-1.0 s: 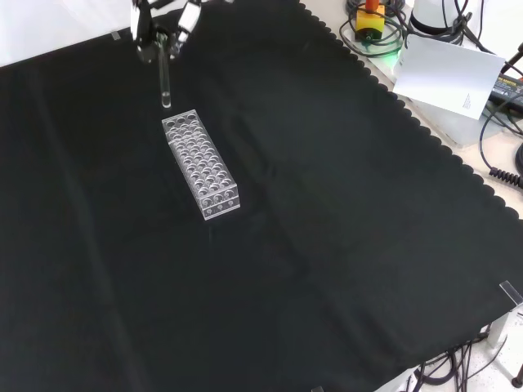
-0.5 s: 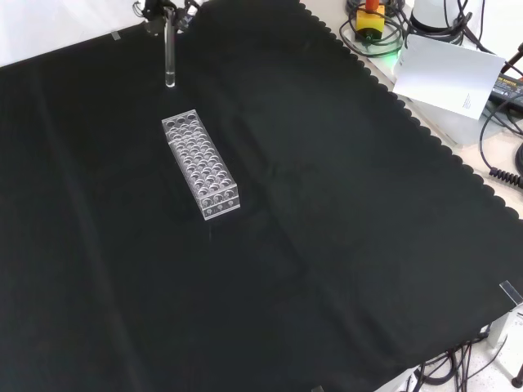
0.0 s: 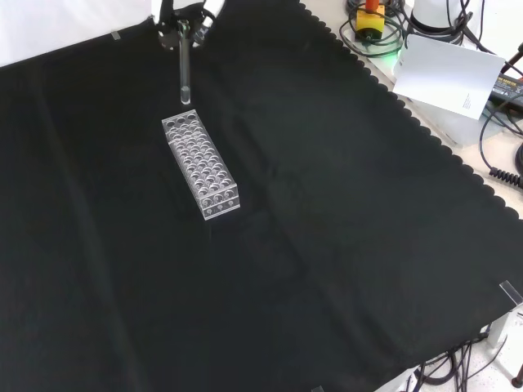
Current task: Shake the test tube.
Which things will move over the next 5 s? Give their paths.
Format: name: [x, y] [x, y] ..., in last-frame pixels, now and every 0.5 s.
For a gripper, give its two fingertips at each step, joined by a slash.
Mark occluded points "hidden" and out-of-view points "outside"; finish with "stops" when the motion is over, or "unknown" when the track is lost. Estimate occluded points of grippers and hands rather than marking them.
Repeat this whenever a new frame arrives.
clear glass test tube: [185, 63] [196, 84] [198, 86] [178, 58] [164, 31] [154, 18] [162, 58] [168, 90] [162, 83] [150, 53] [148, 48]
black and white robot gripper: [176, 41]/[191, 38] [186, 60]/[203, 58] [188, 63]/[205, 60] [169, 40]/[185, 38] [155, 18]/[170, 17] [145, 7]/[160, 7] [152, 43]/[168, 41] [158, 72]/[174, 68] [152, 66]/[167, 62] [138, 38]/[154, 34] [137, 32]/[152, 29]

